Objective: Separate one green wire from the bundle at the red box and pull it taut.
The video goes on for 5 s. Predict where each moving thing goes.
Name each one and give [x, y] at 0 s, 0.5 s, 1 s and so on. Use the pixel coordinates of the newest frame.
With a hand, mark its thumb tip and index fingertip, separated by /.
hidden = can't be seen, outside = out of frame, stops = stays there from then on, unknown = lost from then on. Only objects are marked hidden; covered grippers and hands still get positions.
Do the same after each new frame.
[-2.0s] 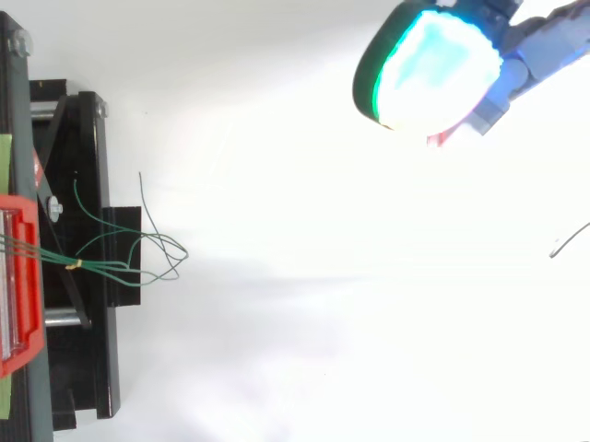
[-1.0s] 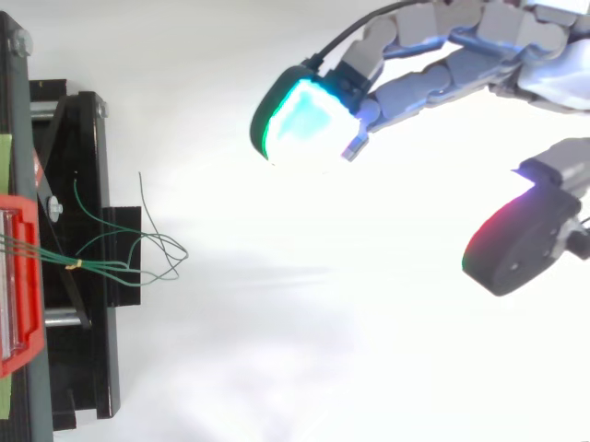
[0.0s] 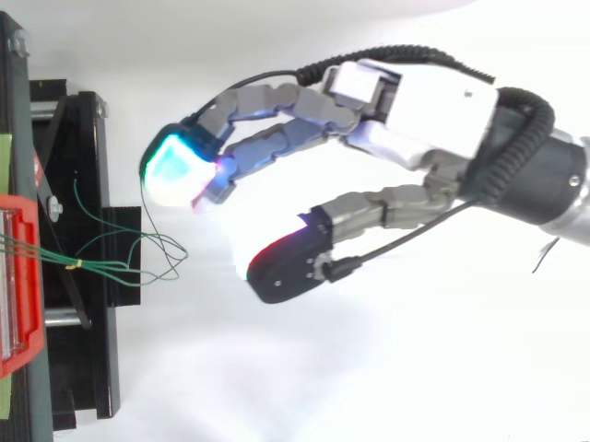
green wire: [120, 249] [119, 254] [114, 279] [110, 295] [106, 303] [102, 310] [101, 305] [101, 296] [101, 294] [97, 299] [92, 305]
green wire bundle: [100, 250] [98, 256] [95, 280] [92, 295] [89, 303] [87, 310] [87, 307] [87, 301] [87, 299] [84, 303] [81, 309]
robot hand: [240, 270]/[160, 202] [166, 316]/[104, 254] [136, 361]/[89, 304] [128, 372]/[88, 323] [113, 366]/[84, 331] [102, 374]/[73, 337] [114, 345]/[77, 313] [131, 305]/[86, 282] [125, 296]/[78, 273] [100, 322]/[60, 298] [81, 341]/[60, 327]

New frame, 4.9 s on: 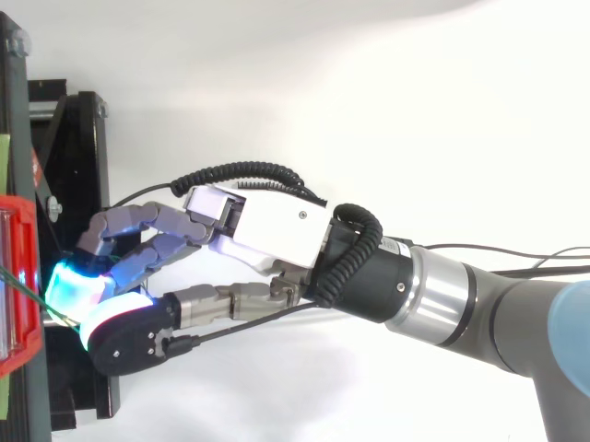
green wire: [92, 304] [92, 309] [93, 306] [100, 295] [101, 295] [101, 295] [100, 297] [100, 299] [102, 303] [113, 304] [122, 308]
green wire bundle: [81, 308] [81, 313] [82, 310] [87, 300] [88, 298] [88, 299] [88, 301] [87, 304] [91, 306] [102, 308] [111, 313]
robot hand: [81, 338]/[60, 323] [80, 351]/[61, 340] [84, 343]/[60, 329] [116, 264]/[70, 239] [124, 264]/[62, 226] [119, 309]/[53, 265] [112, 324]/[53, 280] [106, 339]/[53, 295] [122, 334]/[57, 299] [133, 341]/[70, 299] [121, 378]/[71, 320]

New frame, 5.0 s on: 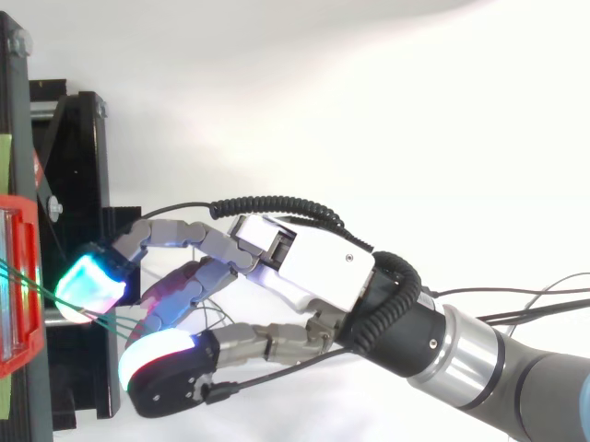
green wire: [122, 308] [124, 311] [131, 311] [133, 312] [140, 312] [153, 308] [161, 299] [160, 304] [163, 311] [164, 311] [162, 305]
green wire bundle: [111, 313] [112, 317] [122, 315] [124, 317] [131, 318] [142, 314] [150, 306] [150, 311] [153, 321] [153, 322] [150, 315]
robot hand: [121, 378]/[71, 320] [107, 382]/[80, 336] [111, 377]/[97, 343] [100, 368]/[96, 354] [107, 364]/[108, 359] [134, 363]/[135, 352] [152, 354]/[157, 343] [148, 357]/[151, 348] [153, 378]/[148, 354] [155, 380]/[149, 353] [150, 362]/[150, 347]

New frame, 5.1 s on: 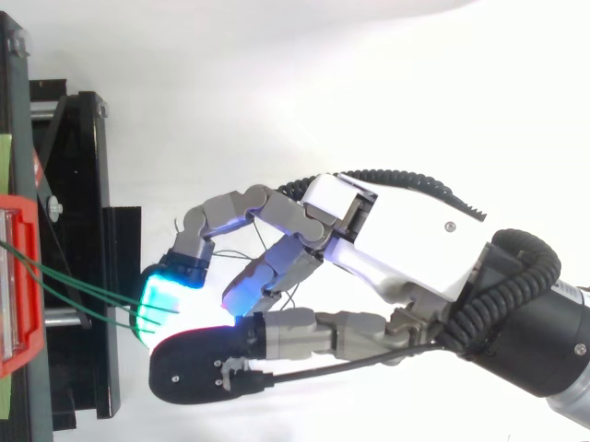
green wire: [161, 304] [165, 307] [162, 305] [160, 304] [163, 302] [161, 291] [165, 280] [162, 270] [160, 258] [160, 249] [162, 241]
green wire bundle: [149, 313] [151, 323] [150, 319] [150, 317] [150, 323] [147, 315] [149, 306] [145, 297] [146, 289] [146, 282] [147, 277]
robot hand: [149, 358]/[150, 346] [156, 375]/[152, 347] [154, 363]/[152, 344] [151, 359]/[154, 344] [159, 370]/[155, 341] [156, 365]/[153, 329] [159, 357]/[154, 320] [149, 344]/[148, 309] [138, 285]/[145, 294] [136, 281]/[148, 287] [144, 267]/[159, 281]

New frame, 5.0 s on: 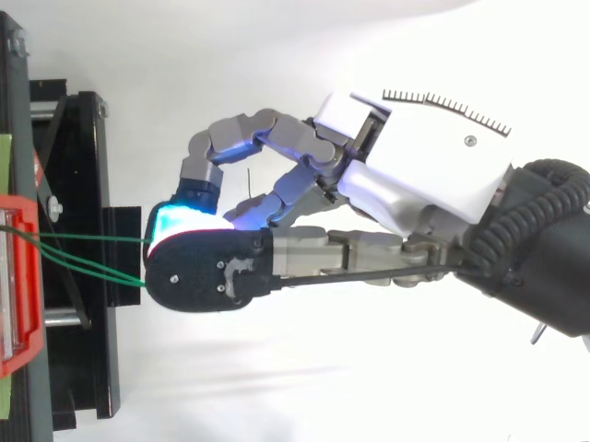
green wire bundle: [147, 277] [147, 277] [149, 280] [150, 281] [148, 279] [137, 274] [121, 269] [106, 264] stops
robot hand: [144, 267]/[159, 281] [142, 270]/[160, 282] [142, 257]/[160, 280] [141, 251]/[160, 280] [140, 256]/[160, 280] [144, 257]/[163, 278] [151, 254]/[167, 274] [158, 251]/[172, 270] [162, 255]/[169, 273] [179, 257]/[177, 277] [182, 259]/[178, 279]

